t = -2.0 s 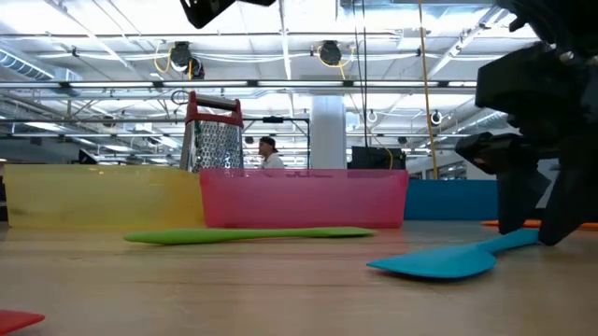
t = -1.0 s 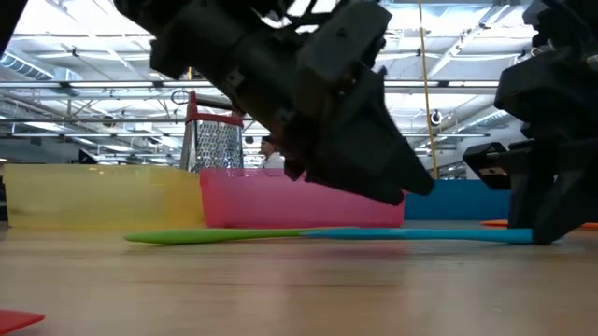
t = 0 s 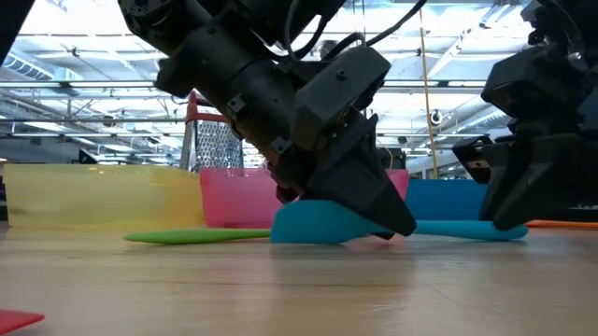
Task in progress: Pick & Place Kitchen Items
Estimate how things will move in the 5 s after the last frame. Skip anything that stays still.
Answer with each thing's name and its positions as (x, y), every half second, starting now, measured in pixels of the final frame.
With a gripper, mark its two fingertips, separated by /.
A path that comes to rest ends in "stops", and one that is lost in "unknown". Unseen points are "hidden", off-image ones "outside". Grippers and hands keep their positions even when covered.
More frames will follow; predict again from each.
blue silicone spatula: (397, 225) (398, 223) (399, 196) (400, 133) (404, 117) (407, 117) (407, 117) (408, 116) (410, 115) (413, 119) (419, 130)
robot's left gripper: (394, 231)/(410, 227) (389, 237)/(392, 236) (393, 224)/(395, 224) (398, 130)/(400, 129) (406, 114)/(408, 113) (404, 117)/(406, 116) (402, 123)/(405, 121) (399, 126)/(409, 121) (378, 84)/(394, 75) (349, 29)/(361, 15) (346, 38)/(357, 25)
robot's right gripper: (485, 211)/(477, 211) (481, 205)/(477, 205) (469, 137)/(449, 141) (473, 105)/(444, 114) (455, 114)/(431, 117) (460, 114)/(440, 118) (450, 114)/(445, 115) (455, 124)/(451, 125) (461, 133)/(456, 134) (450, 97)/(447, 97) (441, 108)/(440, 107)

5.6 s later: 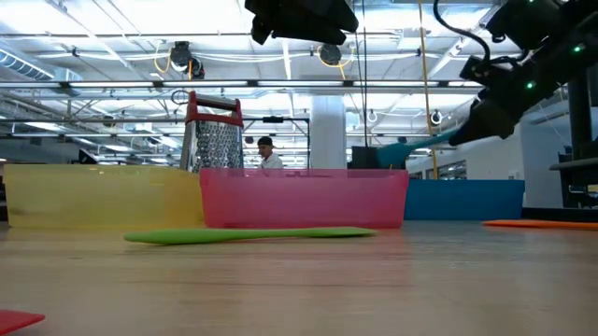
blue silicone spatula: (426, 145) (432, 175) (437, 188) hidden hidden hidden hidden hidden hidden hidden hidden
robot's left gripper: (345, 39)/(356, 26) (345, 39)/(356, 26) (345, 39)/(356, 26) (341, 45)/(353, 33) (339, 50)/(350, 37) (339, 50)/(350, 37) (338, 50)/(350, 37) (339, 49)/(351, 36) (329, 46)/(340, 29) (272, 170)/(282, 168) (199, 189)/(207, 191)
robot's right gripper: (455, 142)/(456, 142) (468, 176)/(468, 175) (463, 185)/(464, 184) (469, 197)/(471, 196) (460, 193)/(465, 191) (452, 187)/(459, 185) (438, 159)/(444, 162) (431, 120)/(432, 127) (437, 91)/(432, 100) (456, 61)/(441, 76) (445, 49)/(425, 72)

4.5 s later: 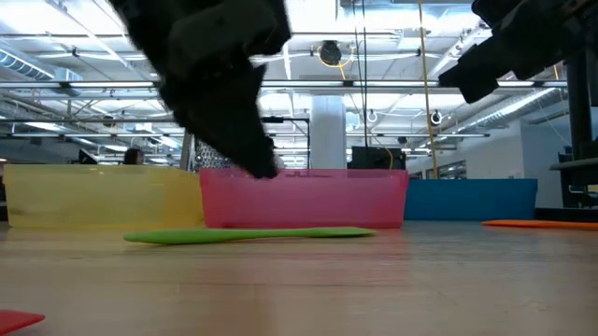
green silicone spatula: (249, 234) (249, 232) (247, 232) (243, 233) (251, 233) (304, 232) (352, 226) (360, 221) (372, 212) (368, 204) (381, 208)
robot's left gripper: (264, 174)/(274, 173) (197, 197)/(205, 199) (186, 244)/(188, 249) (179, 283)/(182, 287) (211, 257)/(213, 260) (262, 234)/(265, 232) (303, 227)/(307, 223) (306, 225)/(311, 221) (328, 211)/(333, 205) (330, 214)/(340, 201) (330, 210)/(344, 193)
robot's right gripper: (456, 59)/(440, 76) (444, 47)/(424, 71) (439, 33)/(420, 58) (439, 33)/(420, 58) (441, 80)/(419, 96) (448, 161)/(412, 152) (457, 204)/(418, 186) (475, 208)/(429, 189) (457, 221)/(424, 200) (433, 204)/(430, 202) (448, 201)/(445, 200)

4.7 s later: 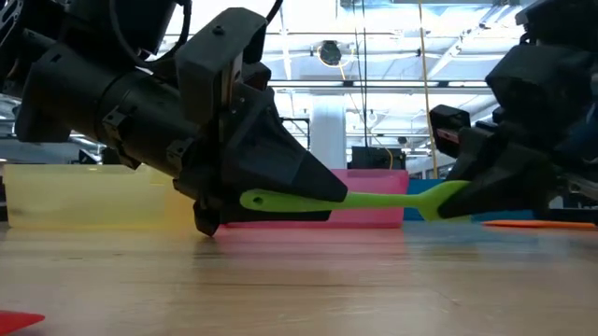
green silicone spatula: (364, 201) (389, 212) (423, 142) (425, 73) (423, 66) (440, 125) (455, 177) hidden hidden hidden hidden
robot's left gripper: (329, 216)/(342, 197) (331, 208)/(344, 193) (328, 206)/(342, 193) (328, 206)/(342, 193) (329, 205)/(342, 192) (329, 204)/(343, 191) (330, 203)/(343, 190) (330, 203)/(344, 190) (330, 203)/(344, 191) (338, 198)/(352, 185) (351, 128)/(367, 114)
robot's right gripper: (433, 199)/(430, 196) (467, 207)/(463, 206) (512, 162)/(508, 162) (462, 62)/(460, 63) (451, 68)/(452, 68) (467, 140)/(468, 139) (481, 173)/(482, 173) (477, 188)/(479, 187) (455, 178)/(461, 177) (419, 134)/(423, 139) (420, 71)/(415, 84)

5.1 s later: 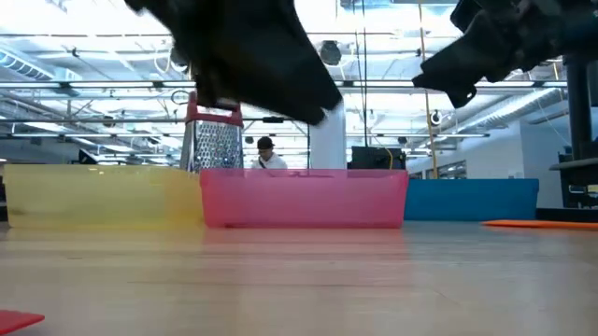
orange silicone utensil: hidden hidden hidden hidden hidden hidden hidden (4, 231) (61, 207) (84, 208) (88, 221)
robot's left gripper: (324, 117)/(338, 102) (173, 113)/(172, 103) outside outside outside outside outside outside (108, 197)/(110, 195) (172, 195)/(174, 193) (187, 182)/(189, 179)
robot's right gripper: (422, 67)/(416, 80) (434, 40)/(420, 58) (434, 45)/(416, 65) (435, 51)/(417, 71) (432, 38)/(414, 59) (431, 35)/(414, 57) (431, 35)/(414, 57) (426, 39)/(409, 59) (429, 48)/(411, 69) (400, 112)/(385, 130) (281, 163)/(281, 176)

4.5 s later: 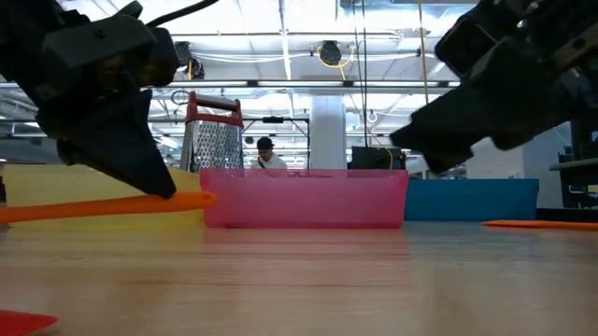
orange silicone utensil: (84, 208) (88, 221) (92, 235) (93, 240) (93, 240) (93, 239) (93, 239) (93, 238) (93, 238) (87, 216) (84, 192)
robot's left gripper: (172, 195)/(174, 193) (187, 182)/(189, 179) (185, 184)/(186, 180) (170, 184)/(170, 180) (127, 165)/(123, 159) (107, 168)/(103, 161) (143, 180)/(141, 171) (128, 216)/(126, 213) (125, 220)/(116, 219) (113, 226)/(102, 223) (118, 223)/(107, 217)
robot's right gripper: (400, 112)/(385, 130) (281, 163)/(281, 176) (237, 203)/(240, 204) (208, 164)/(207, 170) (182, 222)/(186, 220) (200, 251)/(199, 249) (197, 258)/(196, 256) (190, 240)/(191, 237) (177, 219)/(179, 216) (166, 195)/(168, 193) (157, 166)/(160, 165)

